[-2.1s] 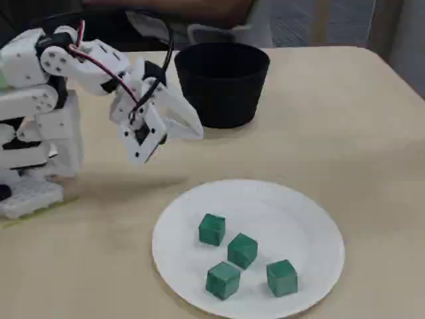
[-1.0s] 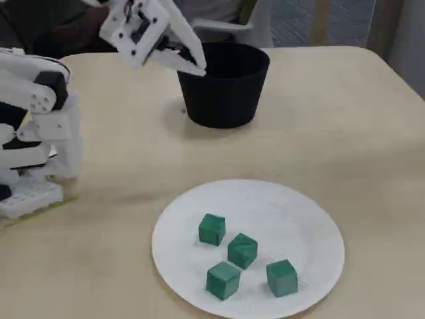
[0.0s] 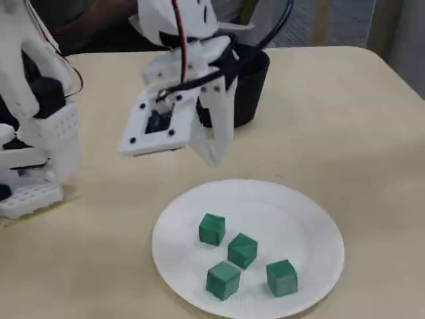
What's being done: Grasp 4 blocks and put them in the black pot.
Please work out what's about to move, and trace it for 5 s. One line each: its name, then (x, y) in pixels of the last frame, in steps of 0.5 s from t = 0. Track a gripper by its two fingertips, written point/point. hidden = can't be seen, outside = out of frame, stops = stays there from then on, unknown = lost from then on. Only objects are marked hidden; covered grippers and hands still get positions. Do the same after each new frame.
green cube: (242, 251) (242, 251) (242, 251) (242, 251) (242, 251) (245, 244) (256, 212) (267, 179) hidden hidden hidden
white gripper: (214, 167)/(218, 165) (189, 201)/(199, 201) (197, 222)/(232, 230) (213, 236)/(258, 245) (223, 240)/(270, 247) (227, 242)/(275, 247) (240, 207)/(281, 213) (253, 173)/(287, 179) (228, 98)/(253, 96) (203, 23)/(219, 13) (216, 48)/(233, 37)

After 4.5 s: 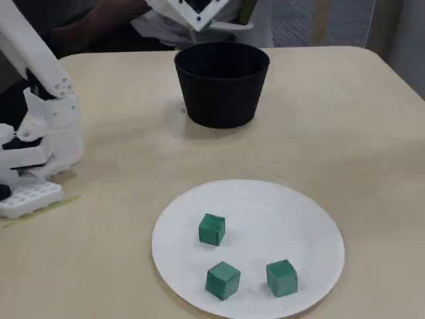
white gripper: (203, 23)/(219, 13) (216, 48)/(233, 37) (224, 91)/(239, 82) (224, 163)/(233, 158) (228, 213)/(239, 210) (239, 228)/(264, 225) (250, 243)/(288, 240) (252, 261)/(299, 259) (248, 279)/(299, 277) (259, 284)/(302, 281) (279, 259)/(311, 255)

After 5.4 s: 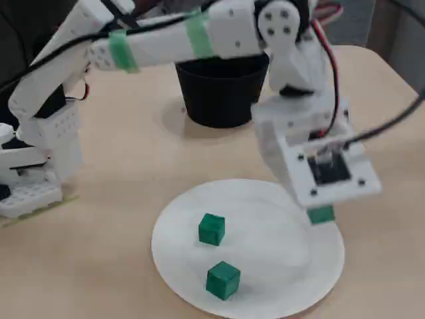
green cube: (319, 209) (248, 73) (218, 24) (223, 58) hidden hidden hidden hidden hidden hidden hidden
green cube: (212, 229) (212, 229) (212, 229) (212, 229) (212, 229) (212, 229) (212, 229) (212, 229) (212, 229) (227, 169) (243, 109)
white gripper: (304, 209)/(335, 205) (236, 78)/(260, 67) (208, 30)/(228, 17) (212, 38)/(233, 24) (211, 81)/(227, 70) (203, 146)/(209, 144) (190, 197)/(195, 195) (189, 208)/(214, 207) (189, 218)/(232, 219) (211, 167)/(245, 160) (233, 115)/(257, 100)

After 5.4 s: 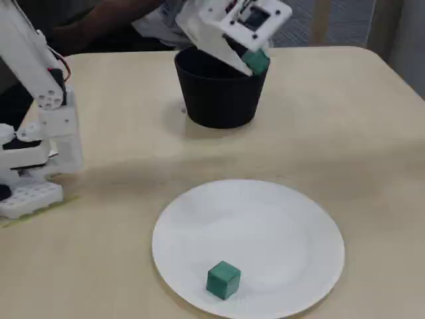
green cube: (256, 60) (229, 35) hidden hidden hidden hidden hidden hidden hidden hidden hidden
white gripper: (250, 74)/(267, 53) (225, 46)/(240, 29) (218, 52)/(233, 38) (216, 68)/(234, 53) (229, 99)/(234, 96) (222, 198)/(227, 196) (220, 231)/(226, 230) (218, 263)/(224, 264) (211, 270)/(234, 274) (204, 276)/(245, 284) (208, 280)/(247, 288)

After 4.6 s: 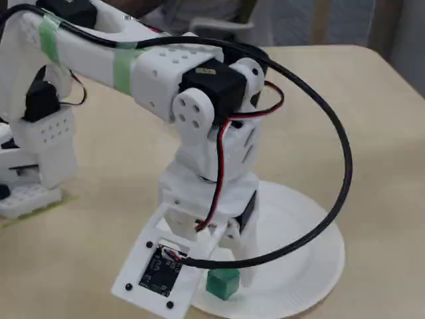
green cube: (223, 280) (226, 281) (243, 230) (260, 67) (227, 3) hidden hidden hidden hidden hidden hidden
white gripper: (203, 277)/(247, 286) (210, 280)/(247, 289) (228, 233)/(262, 236) (248, 78)/(276, 67) (221, 27)/(240, 10) (222, 50)/(242, 35) (219, 62)/(239, 47) (225, 82)/(233, 74) (215, 107)/(218, 102) (194, 136)/(197, 132) (197, 128)/(199, 124)

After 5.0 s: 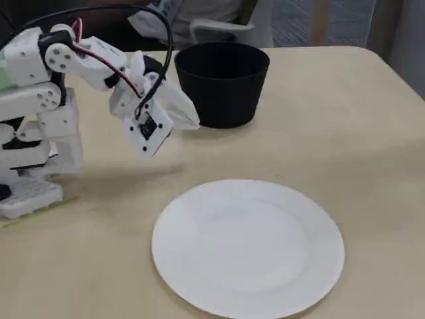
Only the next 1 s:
white gripper: (197, 128)/(199, 124) (204, 120)/(205, 116) (204, 120)/(205, 116)

